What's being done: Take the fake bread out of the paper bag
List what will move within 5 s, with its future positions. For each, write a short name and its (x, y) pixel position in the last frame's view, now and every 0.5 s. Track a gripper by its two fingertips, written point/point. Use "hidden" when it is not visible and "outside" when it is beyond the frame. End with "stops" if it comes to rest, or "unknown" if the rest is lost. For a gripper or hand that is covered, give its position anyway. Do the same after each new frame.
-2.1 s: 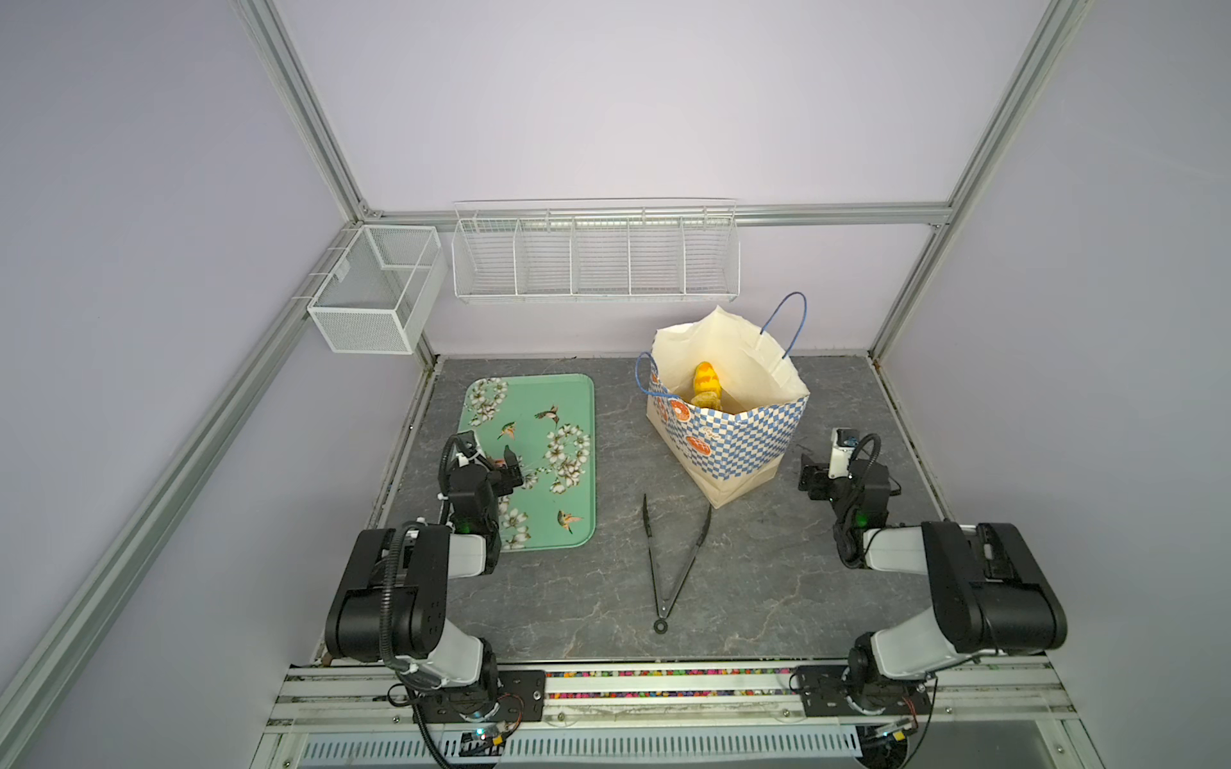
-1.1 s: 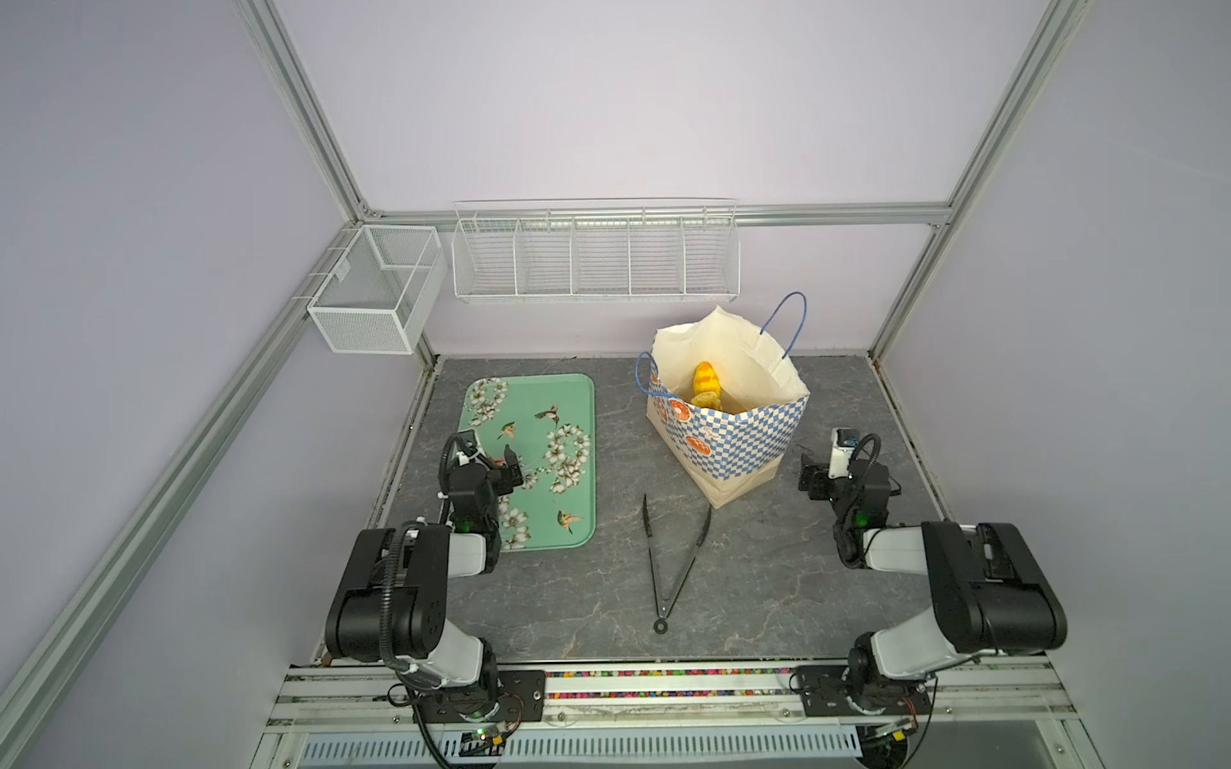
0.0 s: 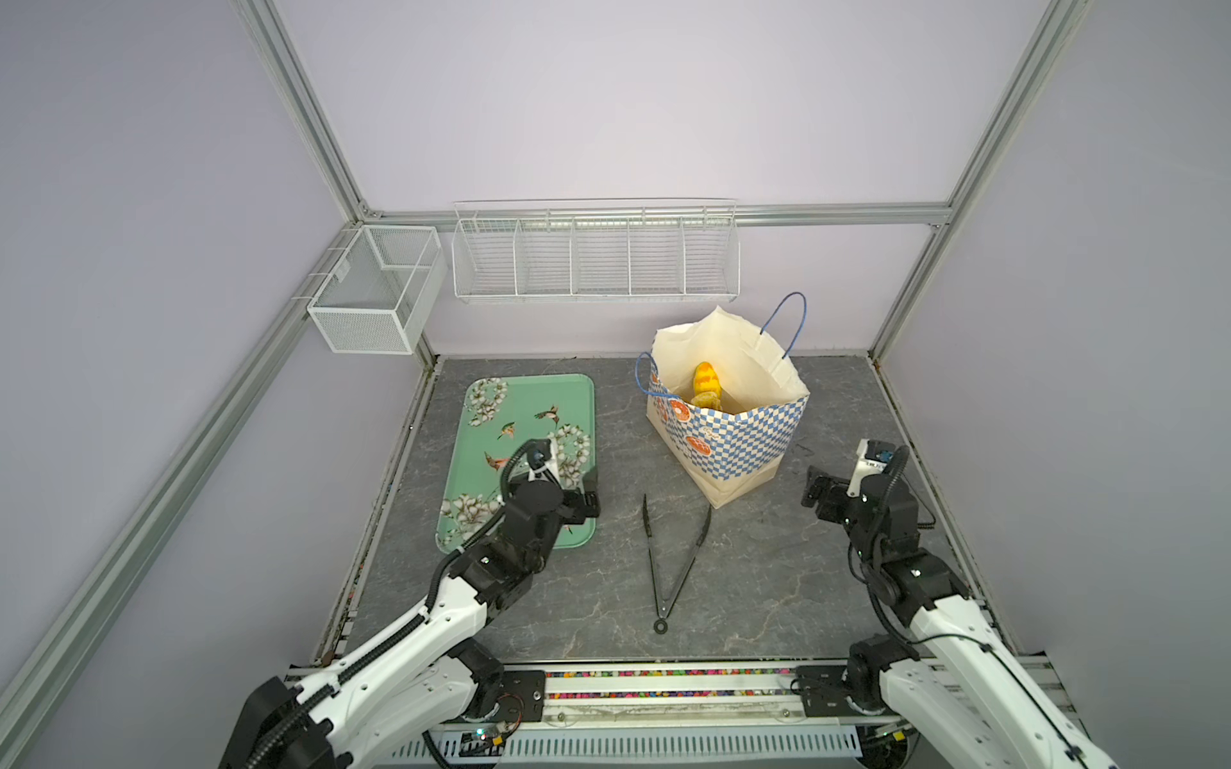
black metal tongs: (669, 559) (669, 559) (685, 556) (652, 552) (633, 502) (702, 500) (716, 502) (716, 502) (716, 496) (621, 490) (579, 511)
left gripper: (587, 488)/(596, 509) (643, 572)/(670, 578) (673, 583)/(685, 586) (639, 575)/(652, 579) (614, 540)/(633, 546) (673, 542)/(689, 552) (689, 542)/(704, 558) (706, 531)/(719, 550) (714, 523)/(725, 536) (610, 515)/(633, 517) (569, 527)/(587, 531)
right gripper: (810, 469)/(804, 502) (776, 533)/(777, 566) (760, 548)/(766, 583) (729, 546)/(754, 583) (727, 492)/(708, 519) (721, 491)/(713, 503) (714, 484)/(708, 494) (712, 486)/(706, 496) (721, 490)/(719, 504) (787, 394)/(798, 431) (785, 358)/(787, 394)

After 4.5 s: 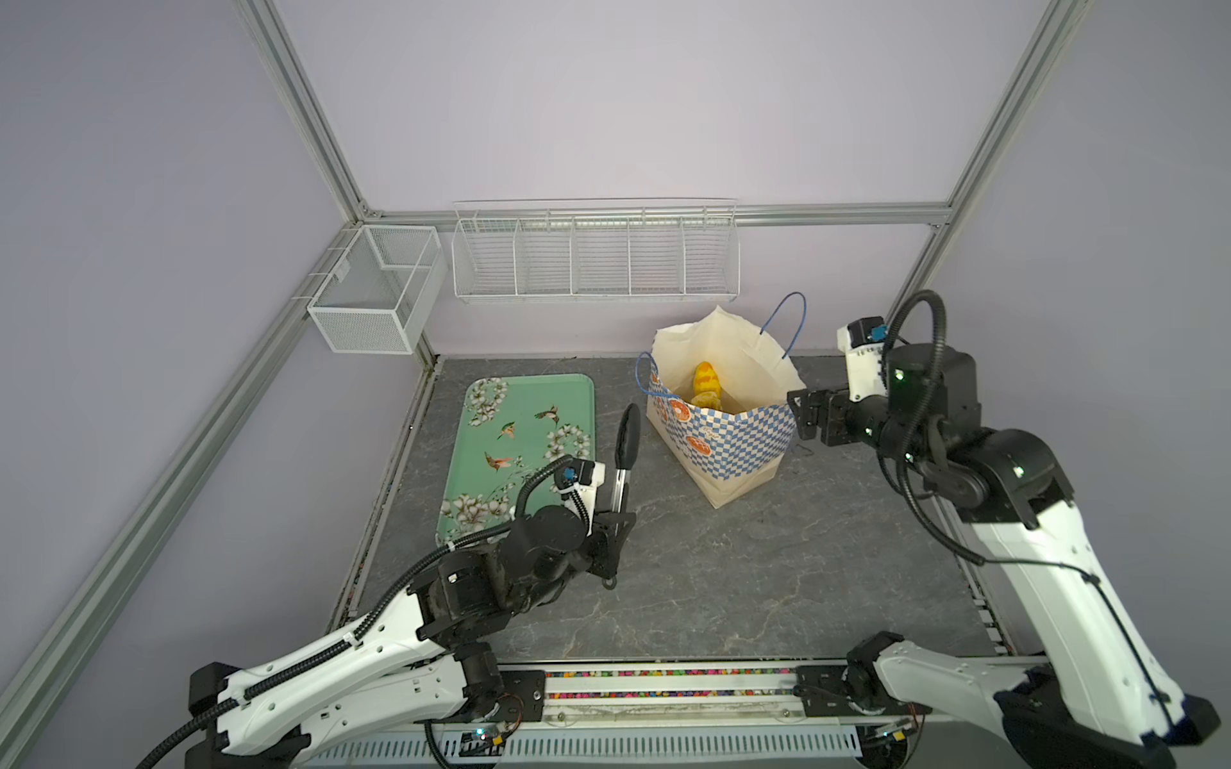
black metal tongs: (621, 490) (579, 511) (569, 509) (575, 507) (550, 496) (573, 469) (641, 520) (684, 521) (697, 497) (699, 489) (693, 486)
checkered paper bag: (725, 409) (725, 409) (725, 409) (722, 408) (743, 439) (729, 465) stops
ridged bread roll: (706, 388) (706, 388) (706, 388) (706, 386) (748, 419) (745, 441) (737, 449) (737, 448) (737, 450) (732, 449) (725, 448)
long ridged bread loaf: hidden hidden hidden (681, 415) (727, 447) (724, 467) (719, 471) stops
yellow spiral bread: hidden hidden hidden hidden (798, 448) (778, 465) (769, 472) (766, 473) stops
round bread bun: hidden hidden hidden hidden (766, 406) (747, 418) (739, 427) (738, 429) (737, 430) (736, 434) (736, 441)
left gripper: (610, 515)/(633, 517) (569, 527)/(587, 531) (560, 519)/(579, 523) (565, 515)/(584, 519) (541, 515)/(564, 516) (559, 492)/(581, 498) (632, 523)/(647, 536) (673, 520)/(688, 533) (686, 498)/(701, 510) (687, 490)/(702, 502) (680, 486)/(695, 499)
right gripper: (787, 394)/(798, 431) (785, 358)/(787, 394) (769, 348)/(775, 383) (768, 367)/(775, 391) (783, 397)/(792, 414) (781, 450)/(790, 466) (779, 468)/(789, 483) (778, 469)/(787, 484) (774, 467)/(784, 483) (770, 465)/(780, 481) (765, 461)/(775, 478)

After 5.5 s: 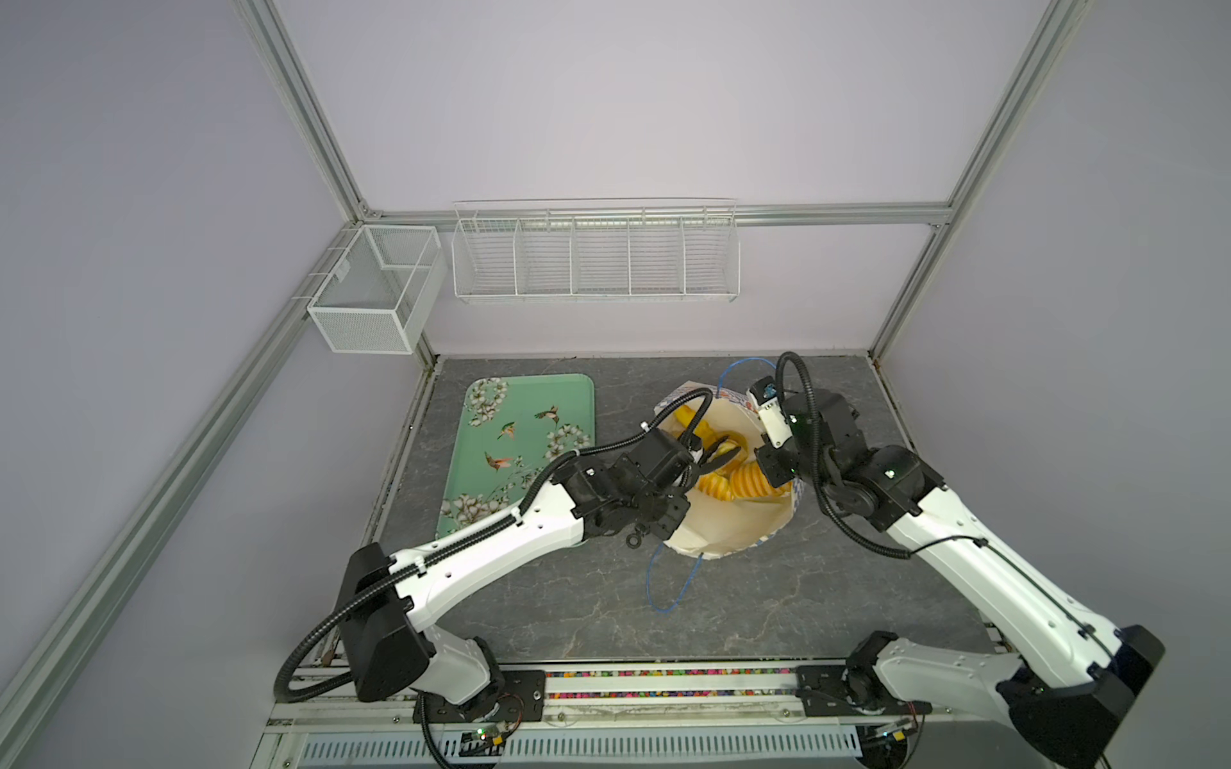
black metal tongs: (687, 483) (652, 480) (617, 477) (568, 464) (519, 451) (504, 438) (514, 433) (523, 428) (531, 423) (541, 413) (596, 483)
ridged bread roll: (719, 446) (705, 439) (690, 433) (615, 424) (539, 416) (507, 412) (509, 412) (510, 413) (512, 413) hidden (512, 413)
left gripper: (673, 483)/(689, 496) (634, 488)/(649, 502) (594, 494)/(610, 508) (550, 476)/(568, 485) (506, 458)/(527, 463) (495, 443)/(516, 445) (507, 439)/(527, 439) (518, 435)/(538, 433) (526, 431)/(545, 428) (530, 422)/(551, 427) (580, 497)/(599, 506)
right gripper: (760, 458)/(769, 475) (749, 447)/(759, 463) (739, 436)/(748, 452) (750, 441)/(759, 458) (761, 447)/(770, 464) (762, 447)/(772, 465) (759, 446)/(769, 463) (756, 445)/(766, 462) (754, 445)/(764, 463) (754, 451)/(764, 468) (753, 458)/(763, 474)

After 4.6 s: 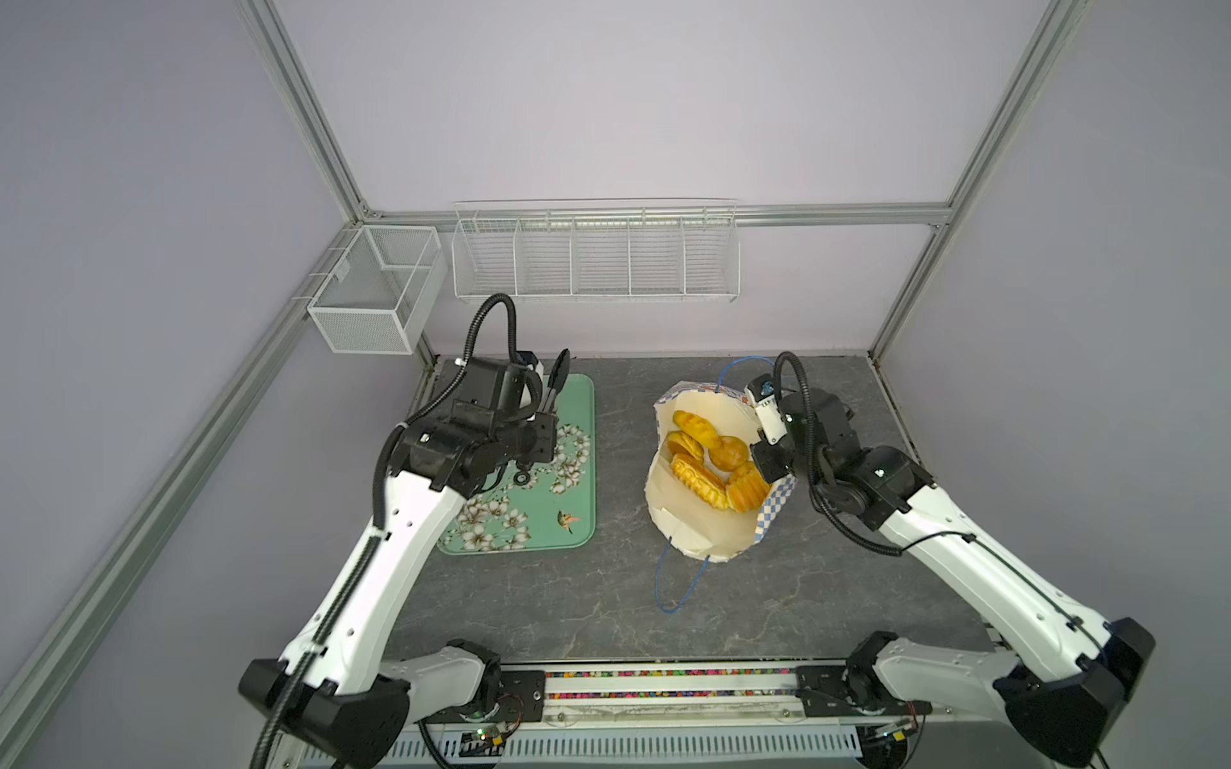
black metal tongs: (542, 411) (605, 490) (671, 543) (680, 541) (687, 535) (692, 538) (692, 529) (697, 522) (685, 517) (661, 515) (630, 516)
long ridged bread loaf: (700, 481) (700, 483) (698, 483) (696, 481) (697, 485) (698, 488) (697, 485) (698, 475) (695, 467) (685, 462) (673, 451)
left gripper: (531, 421)/(552, 427) (589, 502)/(608, 511) (661, 543)/(678, 551) (671, 542)/(692, 546) (678, 537)/(699, 540) (682, 540)/(703, 542) (683, 533)/(705, 534) (687, 528)/(710, 530) (675, 525)/(698, 527) (649, 526)/(672, 532) (613, 530)/(636, 538)
right gripper: (754, 452)/(764, 469) (753, 459)/(763, 475) (750, 463)/(760, 480) (743, 478)/(753, 495) (737, 488)/(746, 506) (746, 496)/(756, 515) (747, 498)/(756, 517) (746, 493)/(756, 512) (744, 484)/(753, 503) (741, 464)/(751, 481) (745, 443)/(754, 460)

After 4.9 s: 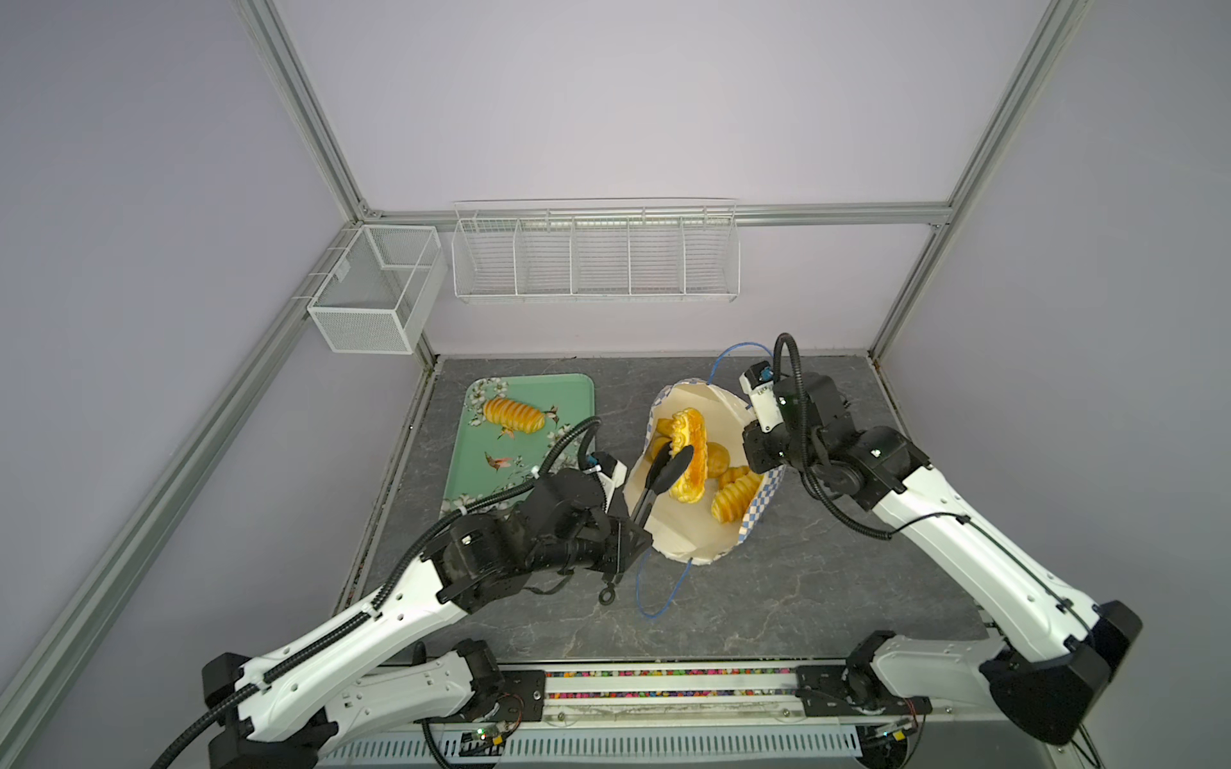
black metal tongs: (644, 517) (537, 508) (510, 515) (524, 492) (541, 461) (550, 450) (571, 456) (581, 451) (569, 436) (612, 469) (669, 515)
checkered paper bag: (706, 471) (702, 461) (704, 452) (706, 445) (706, 444) (706, 442) (708, 440) (722, 458) (721, 464) (725, 474) (733, 484)
long ridged bread loaf: (689, 456) (573, 423) (529, 436) (543, 444) hidden hidden hidden hidden hidden hidden (560, 438)
yellow spiral bread: (735, 496) (733, 490) (733, 484) (735, 479) (735, 477) (735, 475) (737, 475) (754, 489) (756, 492) (759, 498) (764, 506)
left gripper: (627, 531)/(650, 538) (521, 527)/(548, 533) (496, 529)/(517, 534) (514, 498)/(537, 500) (531, 463)/(552, 467) (541, 452)/(560, 458) (562, 458)/(583, 461) (571, 453)/(592, 458) (559, 441)/(581, 447) (599, 473)/(617, 483) (652, 517)/(667, 533)
right gripper: (744, 444)/(754, 461) (746, 436)/(756, 454) (754, 431)/(764, 448) (761, 427)/(771, 444) (764, 427)/(773, 444) (767, 427)/(777, 444) (773, 429)/(781, 446) (775, 432)/(782, 449) (778, 442)/(786, 459) (777, 453)/(786, 472) (775, 463)/(785, 484)

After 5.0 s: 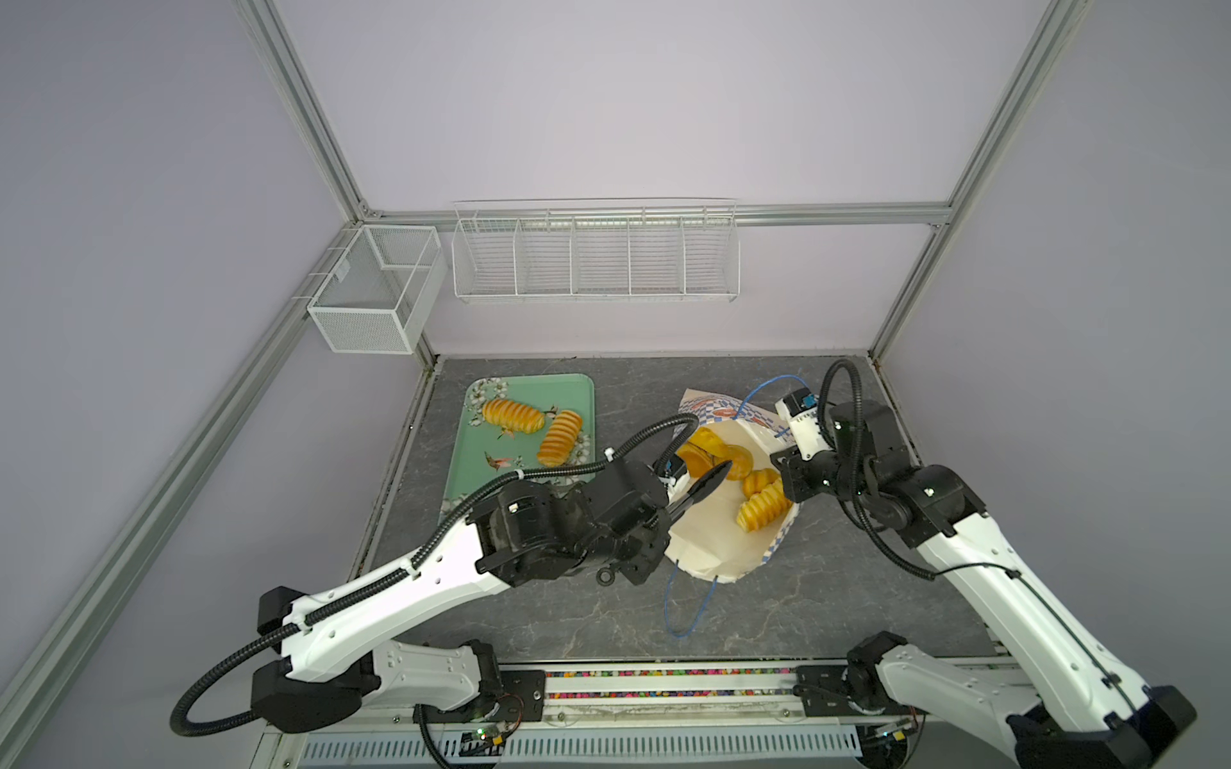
black metal tongs: (669, 515) (696, 535) (718, 545) (724, 549) (728, 546) (715, 544) (672, 542) (612, 531) (573, 518) (568, 512) (564, 506)
yellow spiral bread: (764, 506) (764, 509) (766, 513) (768, 513) (767, 508) (754, 495) (735, 491) (678, 460) (622, 440) (601, 458) (592, 465)
left gripper: (652, 517)/(667, 533) (683, 534)/(699, 548) (707, 541)/(722, 556) (713, 545)/(728, 559) (716, 542)/(731, 558) (699, 540)/(714, 558) (655, 540)/(670, 558) (593, 538)/(610, 553) (555, 529)/(574, 540) (553, 515)/(571, 527) (550, 507)/(567, 519)

